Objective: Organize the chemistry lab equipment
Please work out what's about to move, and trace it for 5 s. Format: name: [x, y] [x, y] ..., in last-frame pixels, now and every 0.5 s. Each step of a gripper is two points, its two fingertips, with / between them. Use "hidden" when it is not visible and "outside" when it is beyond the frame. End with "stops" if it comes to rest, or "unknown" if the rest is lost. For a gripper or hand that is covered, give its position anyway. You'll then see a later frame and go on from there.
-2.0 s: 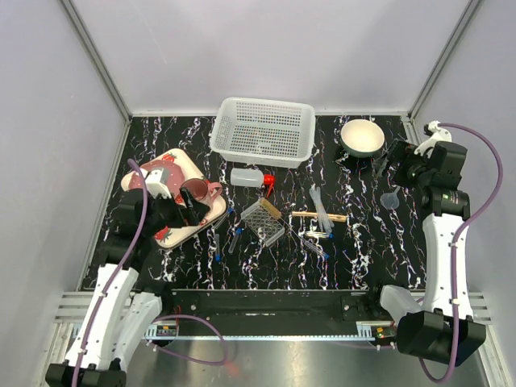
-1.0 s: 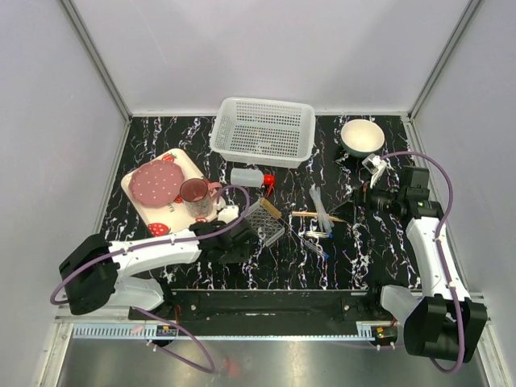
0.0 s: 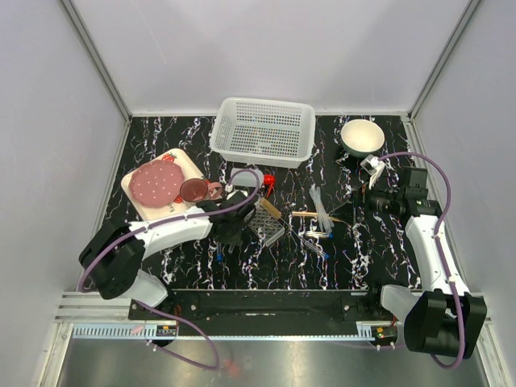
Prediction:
blue-capped test tube: [235, 240] [235, 240] [235, 240] [255, 232] [283, 196] [294, 184] [294, 184] [293, 180] [293, 179] [293, 191] [293, 203]
robot's left gripper: [232, 242]/[237, 243] [232, 244]/[237, 245] [237, 245]/[238, 245] [254, 239]/[255, 240] [288, 198]/[289, 198] [298, 192]/[298, 192] [297, 192]/[297, 191] [296, 187]/[296, 187] [297, 187]/[297, 187] [271, 184]/[285, 181] [285, 197]/[297, 196]
robot's right gripper: [329, 214]/[342, 203] [329, 214]/[342, 203] [329, 214]/[342, 203] [323, 221]/[332, 207] [299, 218]/[301, 206] [293, 198]/[295, 196] [292, 200]/[293, 200] [292, 201]/[293, 202] [292, 199]/[293, 199] [297, 212]/[298, 211] [301, 220]/[301, 219]

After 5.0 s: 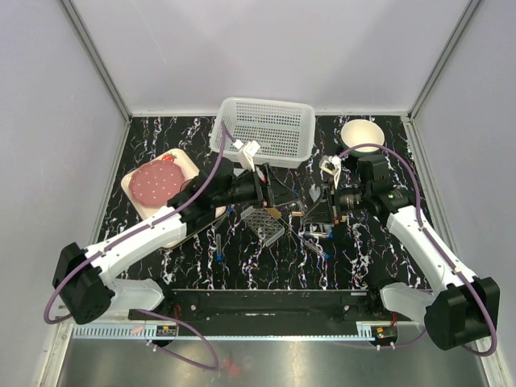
blue-capped test tube: [293, 204] [293, 207] [293, 208] [293, 208] [289, 210] hidden hidden hidden hidden hidden [258, 202]
robot's left gripper: [286, 197]/[298, 197] [296, 203]/[303, 203] [297, 203]/[302, 203] [299, 203]/[301, 203] [278, 202]/[280, 202] [253, 198]/[255, 199] [257, 194]/[259, 195] [259, 195]/[261, 195] [260, 198]/[262, 199] [251, 199]/[270, 201] [224, 213]/[249, 213]
robot's right gripper: [301, 221]/[301, 219] [301, 222]/[301, 221] [301, 223]/[301, 221] [301, 224]/[301, 223] [306, 230]/[311, 213] [318, 222]/[328, 207] stops

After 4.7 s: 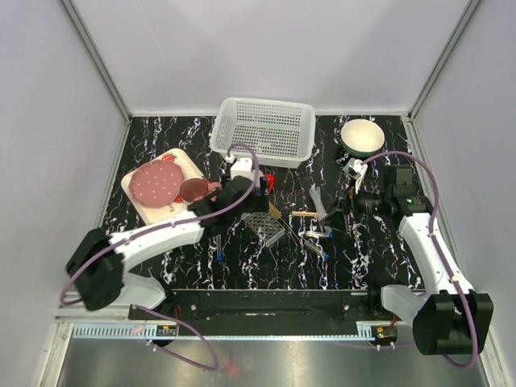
blue-capped test tube: [218, 247] [218, 247] [218, 247] [224, 246] [236, 248] [255, 252] [276, 258] [296, 264] [296, 262] [294, 245] [295, 228]
robot's left gripper: [244, 194]/[268, 196] [215, 232]/[238, 230] [215, 250]/[233, 246] [222, 246]/[228, 246] [233, 249]/[235, 250] [270, 257]/[271, 258] [301, 259]/[303, 260] [304, 263]/[305, 263] [294, 254]/[303, 253] [269, 224]/[283, 225] [282, 215]/[292, 214]
robot's right gripper: [319, 222]/[330, 206] [320, 223]/[331, 205] [322, 222]/[333, 205] [322, 222]/[333, 205] [323, 223]/[334, 205] [316, 247]/[315, 222] [315, 270]/[302, 244] [308, 266]/[303, 259] [305, 265]/[303, 262] [300, 247]/[300, 244] [299, 234]/[298, 232]

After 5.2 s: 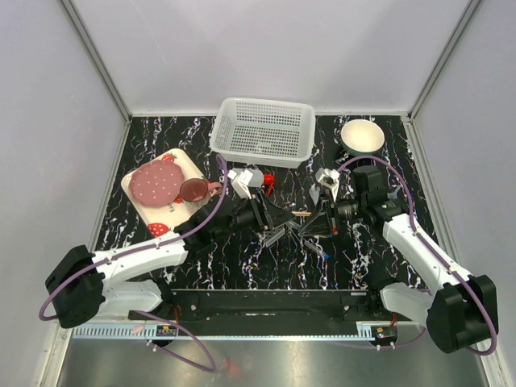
robot's left gripper: [286, 216]/[295, 215] [290, 214]/[294, 214] [291, 215]/[294, 215] [291, 217]/[293, 217] [275, 215]/[276, 215] [248, 209]/[251, 209] [252, 201]/[254, 201] [255, 200]/[257, 201] [255, 199]/[257, 200] [254, 201]/[257, 202] [243, 201]/[261, 205]
robot's right gripper: [298, 233]/[298, 231] [298, 232]/[298, 230] [298, 232]/[298, 230] [299, 231]/[299, 229] [305, 234]/[307, 218] [317, 230]/[327, 210] stops

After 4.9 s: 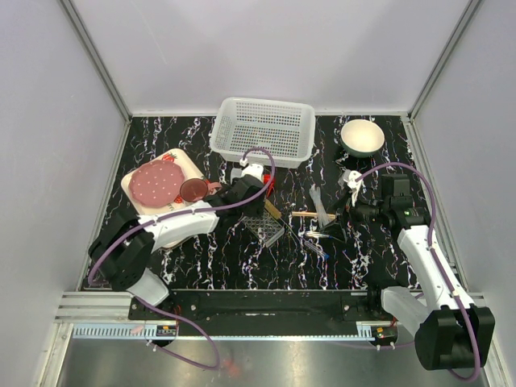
blue-capped test tube: [316, 249] [316, 249] [316, 249] [316, 249] [316, 249] [317, 248] [316, 235] [313, 203] [313, 200] stops
robot's left gripper: [246, 202]/[261, 205] [217, 186]/[245, 187] [193, 219]/[217, 215] [193, 225]/[217, 220] [195, 226]/[219, 221] [198, 226]/[221, 223] [226, 225]/[245, 226] [278, 214]/[294, 216] [305, 211]/[318, 210] [307, 210]/[319, 209] [316, 206]/[330, 202]
robot's right gripper: [319, 230]/[329, 209] [321, 233]/[330, 214] [313, 256]/[318, 241] [312, 256]/[317, 246] [310, 254]/[315, 246] [311, 250]/[313, 246] [307, 233]/[309, 231] [308, 195]/[309, 195] [312, 194]/[313, 195] stops

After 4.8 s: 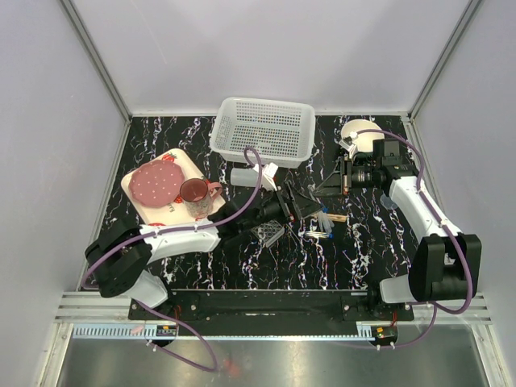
blue-capped test tube: [313, 198] [307, 199] [300, 201] [296, 226] [300, 242] [302, 249] [301, 254] [296, 255] [295, 230] [297, 227] [298, 223]
robot's left gripper: [310, 208]/[323, 205] [322, 208]/[328, 206] [314, 212]/[316, 212] [295, 242]/[296, 242] [298, 259]/[299, 259] [298, 262]/[299, 262] [298, 259]/[299, 259] [280, 236]/[290, 242] [271, 219]/[284, 224] [287, 215]/[298, 217] [297, 215]/[300, 216]
robot's right gripper: [312, 194]/[313, 195] [313, 194]/[314, 195] [314, 197]/[316, 198] [327, 222]/[326, 192] [315, 260]/[300, 233] [309, 260]/[301, 247] [306, 255]/[304, 252] [300, 263]/[300, 260] [300, 239]/[299, 238] [302, 232]/[302, 230] [302, 232]/[302, 231]

